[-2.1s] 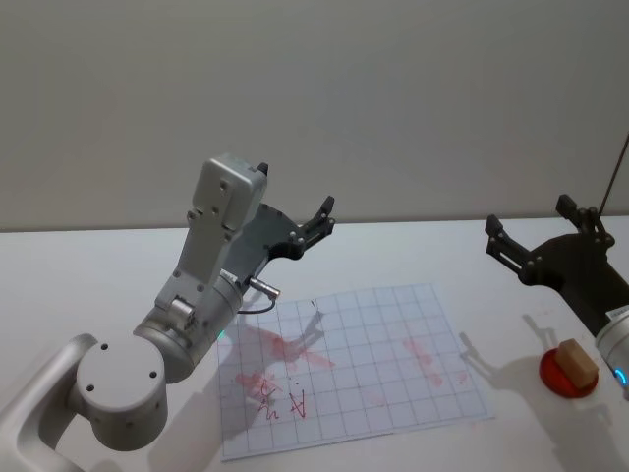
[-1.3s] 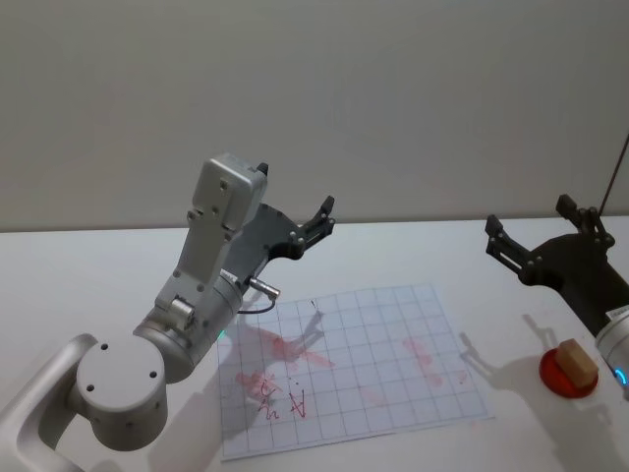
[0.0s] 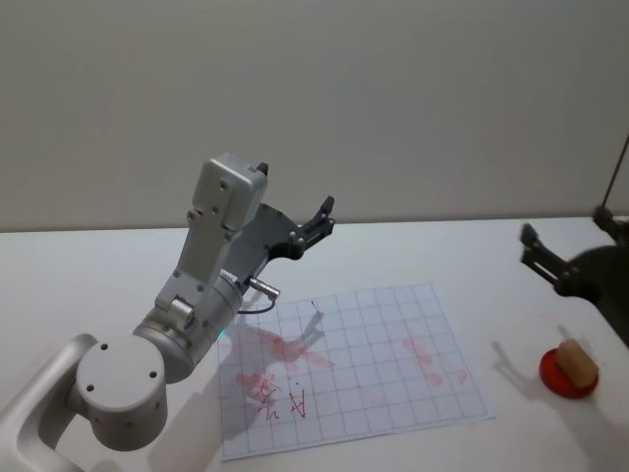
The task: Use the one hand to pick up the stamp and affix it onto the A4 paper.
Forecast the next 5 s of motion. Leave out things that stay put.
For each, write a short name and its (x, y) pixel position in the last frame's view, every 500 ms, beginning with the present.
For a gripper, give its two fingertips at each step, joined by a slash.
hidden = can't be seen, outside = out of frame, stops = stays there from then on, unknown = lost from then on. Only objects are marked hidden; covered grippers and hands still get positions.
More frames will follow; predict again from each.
wooden block stamp: (576, 364) (576, 364) (576, 364) (576, 364) (576, 364) (576, 364) (577, 363) (575, 360) (571, 348) (549, 333) (502, 315)
robot's right gripper: (525, 234)/(594, 216) (583, 300)/outside (594, 351)/outside (569, 368)/outside (553, 373)/(611, 352) (555, 369)/(592, 355) (567, 365)/(580, 360) (565, 366)/(579, 361) (563, 368)/(576, 364) (554, 314)/(567, 309) (513, 250)/(526, 245)

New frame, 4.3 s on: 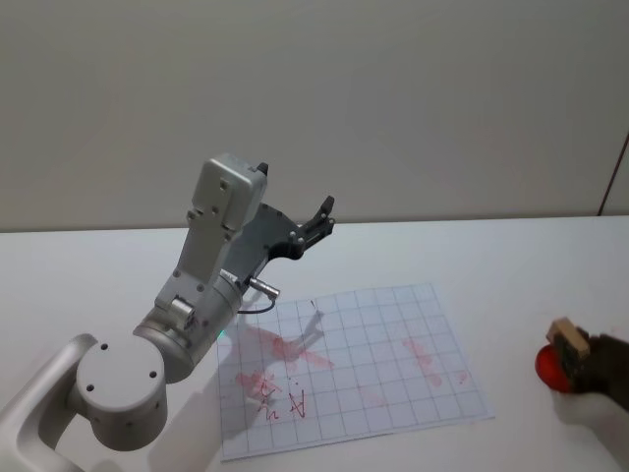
wooden block stamp: (568, 340) (521, 322) (474, 305) (440, 311) (423, 354) (417, 374) (411, 353) (435, 287) (498, 239) (570, 264) (593, 305)
robot's right gripper: (558, 342)/(571, 337) (534, 263)/(547, 259) (471, 262)/(483, 256) (426, 325)/(437, 316) (410, 367)/(419, 358) (411, 386)/(420, 377) (404, 377)/(413, 368) (415, 282)/(426, 275) (489, 230)/(502, 225) (567, 272)/(581, 268) (588, 307)/(602, 303)

